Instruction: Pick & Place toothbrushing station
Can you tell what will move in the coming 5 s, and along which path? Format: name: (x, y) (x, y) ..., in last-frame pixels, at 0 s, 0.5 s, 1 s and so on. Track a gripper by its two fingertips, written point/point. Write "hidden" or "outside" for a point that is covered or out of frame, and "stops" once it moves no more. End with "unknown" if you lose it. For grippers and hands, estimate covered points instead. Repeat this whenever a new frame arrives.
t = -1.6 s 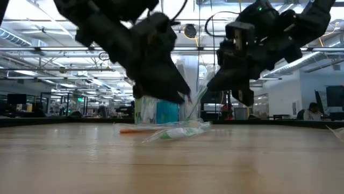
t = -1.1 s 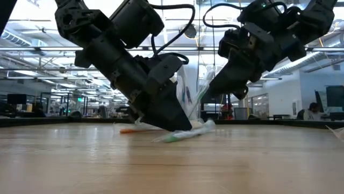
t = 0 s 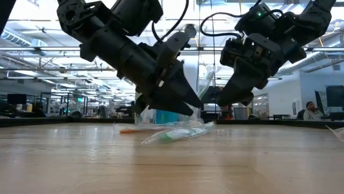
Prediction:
wrapped green toothbrush: (180, 133) (168, 106) (155, 80) (142, 53) (153, 21) (159, 19) (164, 28) (186, 62) (204, 78) (200, 96) (202, 95)
robot's left gripper: (192, 111)/(199, 104) (181, 135)/(191, 130) (174, 137)/(175, 137) (149, 52)/(149, 51) (160, 14)/(160, 14) (165, 12)/(166, 12) (167, 10)/(167, 9) (157, 31)/(159, 25) (158, 34)/(160, 29) (163, 54)/(166, 50) (179, 93)/(183, 90)
robot's right gripper: (221, 97)/(219, 104) (218, 94)/(217, 101) (217, 94)/(216, 101) (198, 74)/(198, 79) (186, 13)/(185, 22) outside/(174, 9) (174, 8)/(174, 10) (198, 33)/(198, 33) (205, 61)/(206, 61) (199, 82)/(200, 83) (210, 76)/(213, 78)

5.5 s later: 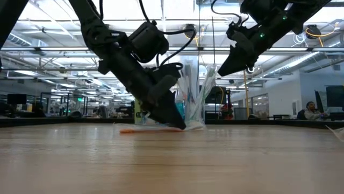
wrapped orange toothbrush: (160, 128) (143, 92) (153, 47) (159, 74) (161, 91) (156, 93) (154, 95) stops
wrapped orange toothbrush: (339, 134) (339, 134) (339, 134) (339, 134) (339, 134) (339, 134) (339, 134) (340, 132) (307, 114) (251, 86) (195, 58)
robot's left gripper: (176, 133)/(180, 131) (166, 88)/(166, 88) (165, 30)/(165, 30) (175, 59)/(175, 59) (170, 73)/(170, 73) (158, 80)/(159, 80) (152, 78)/(159, 79) (144, 47)/(155, 44) (144, 48)/(155, 47) (147, 48)/(157, 47) (146, 39)/(157, 39)
robot's right gripper: (219, 72)/(222, 73) (216, 59)/(218, 61) (214, 56)/(216, 58) (212, 51)/(214, 54) (212, 52)/(214, 54) (213, 53)/(215, 55) (263, 79)/(263, 83) outside outside (306, 135)/(305, 135) (180, 42)/(180, 42)

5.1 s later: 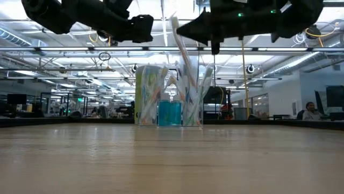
wrapped orange toothbrush: (184, 52) (191, 66) (195, 70) (196, 61) (197, 73) (195, 85) (199, 91) stops
robot's left gripper: (143, 37)/(153, 38) (136, 38)/(148, 40) (136, 38)/(147, 40) (136, 39)/(147, 41) (136, 39)/(147, 40) (136, 39)/(147, 40) (130, 15)/(138, 14) outside outside (89, 12)/(89, 12) (89, 34)/(89, 34)
robot's right gripper: (178, 33)/(178, 33) (193, 50)/(193, 50) (194, 48)/(194, 48) (193, 47)/(193, 47) (192, 42)/(192, 42) (190, 72)/(190, 72) (206, 71)/(207, 71) (204, 80)/(208, 79) (242, 49)/(240, 51) (273, 28)/(273, 28) (282, 36)/(282, 36)

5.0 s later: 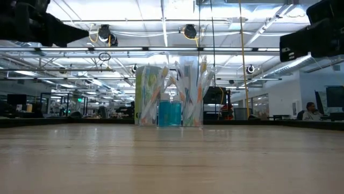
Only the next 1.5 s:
robot's left gripper: (89, 34)/(89, 34) (85, 45)/(85, 45) (88, 56)/(88, 56) (89, 55)/(89, 54)

